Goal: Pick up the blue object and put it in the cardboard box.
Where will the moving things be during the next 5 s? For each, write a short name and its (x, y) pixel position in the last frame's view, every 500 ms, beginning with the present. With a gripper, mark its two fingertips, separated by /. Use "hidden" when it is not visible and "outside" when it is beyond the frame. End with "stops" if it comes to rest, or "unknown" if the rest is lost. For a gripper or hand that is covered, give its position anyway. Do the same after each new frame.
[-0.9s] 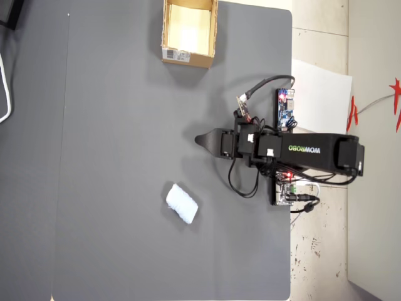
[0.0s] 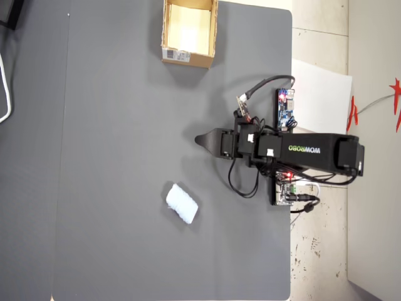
light blue sponge: (182, 203) (182, 203) (182, 203) (182, 203) (182, 203) (182, 202) (182, 198) (181, 194) (181, 169) (183, 111) (188, 50)
black robot gripper: (195, 140)/(198, 140) (195, 151)/(199, 150) (195, 162)/(201, 160) (192, 176)/(200, 171) (184, 196)/(195, 186) (178, 211)/(190, 197) (176, 205)/(188, 194) (173, 199)/(186, 192) (172, 170)/(183, 168) (176, 103)/(184, 112) (186, 34)/(190, 54)

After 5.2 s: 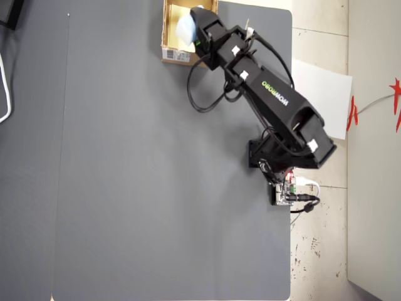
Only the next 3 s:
light blue sponge: (190, 27) (193, 32) (194, 37) stops
black robot gripper: (191, 10)/(194, 34) (193, 3)/(194, 32) (185, 46)/(190, 67) (185, 104)/(190, 113) (192, 136)/(195, 137) (194, 142)/(197, 142) (194, 142)/(197, 142)

